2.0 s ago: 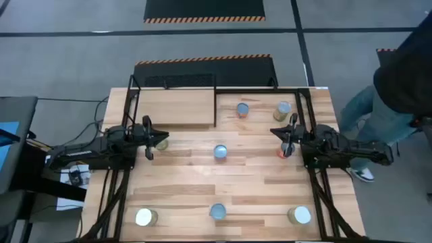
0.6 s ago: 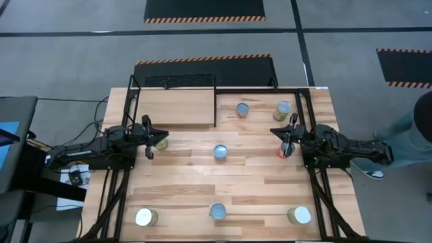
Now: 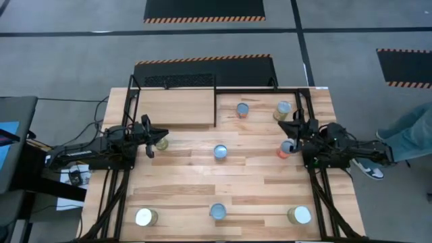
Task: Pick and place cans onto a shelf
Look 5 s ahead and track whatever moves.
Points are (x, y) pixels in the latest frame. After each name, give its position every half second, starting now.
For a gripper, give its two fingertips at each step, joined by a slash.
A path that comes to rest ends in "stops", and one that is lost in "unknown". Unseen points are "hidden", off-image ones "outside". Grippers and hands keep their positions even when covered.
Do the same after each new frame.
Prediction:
large green can: (282, 111) (282, 111) (282, 111) (282, 111) (270, 104) (257, 96) (235, 94) (204, 97) (196, 107) (200, 108) (200, 111)
robot's right gripper: (278, 123)/(278, 121) (270, 116)/(270, 116) (274, 107)/(278, 104) (276, 109)/(283, 107) (277, 110)/(279, 109) (267, 102)/(268, 102) (232, 73)/(232, 73) (200, 89)/(200, 88) (200, 109)/(200, 108) (202, 107)/(202, 107) (200, 114)/(200, 114)

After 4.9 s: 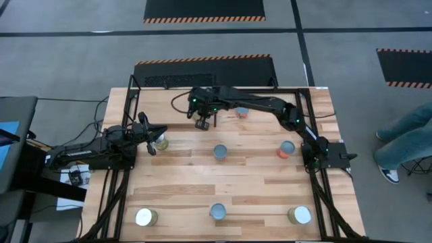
robot's right gripper: (200, 113)/(200, 113) (199, 113)/(199, 113) (199, 114)/(200, 112) (202, 111)/(202, 110) (203, 117)/(203, 116) (204, 117)/(204, 117) (200, 120)/(200, 120) (212, 132)/(212, 132) (223, 160)/(223, 156) (220, 161)/(220, 155) (204, 158)/(204, 157)

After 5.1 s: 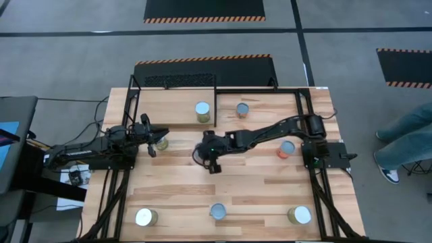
small red can: hidden hidden hidden (190, 145) (190, 145) (190, 145) (190, 145) (190, 145) (188, 141) (184, 120) (185, 113)
robot's left gripper: (169, 130)/(169, 131) (169, 130)/(170, 132) (169, 130)/(170, 132) (170, 132)/(170, 133) (171, 131)/(171, 131) (183, 140)/(183, 141) (192, 146)/(192, 151) (190, 145)/(191, 151) (190, 147)/(190, 147) (186, 121)/(186, 121) (186, 117)/(186, 117)
robot's right gripper: (200, 157)/(200, 156) (189, 153)/(189, 152) (187, 150)/(186, 145) (197, 146)/(197, 146) (210, 139)/(210, 139) (228, 131)/(228, 130) stops

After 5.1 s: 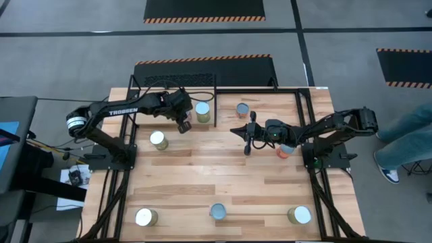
robot's left gripper: (186, 116)/(186, 116) (187, 116)/(187, 116) (186, 116)/(186, 116) (187, 116)/(187, 116) (187, 115)/(187, 116) (185, 113)/(186, 114) (187, 110)/(187, 110) (189, 129)/(189, 129) (189, 131)/(189, 131) (193, 152)/(193, 152) (202, 169)/(202, 170)
robot's right gripper: (230, 131)/(230, 130) (230, 130)/(230, 130) (230, 130)/(230, 130) (230, 130)/(230, 130) (230, 130)/(230, 130) (230, 131)/(230, 130) (230, 131)/(230, 130) (230, 145)/(230, 144) (270, 153)/(272, 149) (255, 160)/(255, 159) (237, 161)/(237, 161)

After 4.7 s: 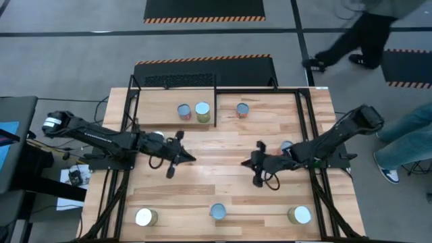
green can with grey lid: (217, 211) (217, 211) (217, 211) (217, 211) (217, 211) (208, 196) (194, 172) (180, 147) (173, 129) (167, 113) (167, 110)
robot's left gripper: (196, 160)/(196, 160) (207, 179)/(207, 183) (214, 194)/(214, 200) (216, 197)/(216, 203) (216, 199)/(216, 205) (216, 202)/(216, 205) (204, 185)/(204, 185) (179, 135)/(179, 135) (161, 111)/(161, 111) (161, 103)/(161, 103) (162, 104)/(162, 104)

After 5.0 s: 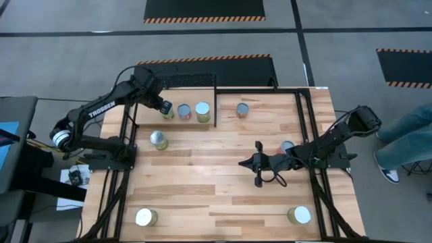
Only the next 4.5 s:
robot's left gripper: (162, 104)/(162, 104) (163, 104)/(163, 104) (161, 103)/(161, 103) (160, 102)/(161, 103) (158, 98)/(158, 98) (157, 125)/(157, 125) (165, 144)/(165, 145) (158, 140)/(160, 146) (159, 139)/(161, 145) (159, 141)/(159, 141)
robot's right gripper: (239, 165)/(239, 164) (239, 165)/(239, 164) (239, 165)/(239, 164) (239, 165)/(239, 164) (239, 165)/(239, 164) (237, 162)/(237, 162) (229, 168)/(229, 167) stops

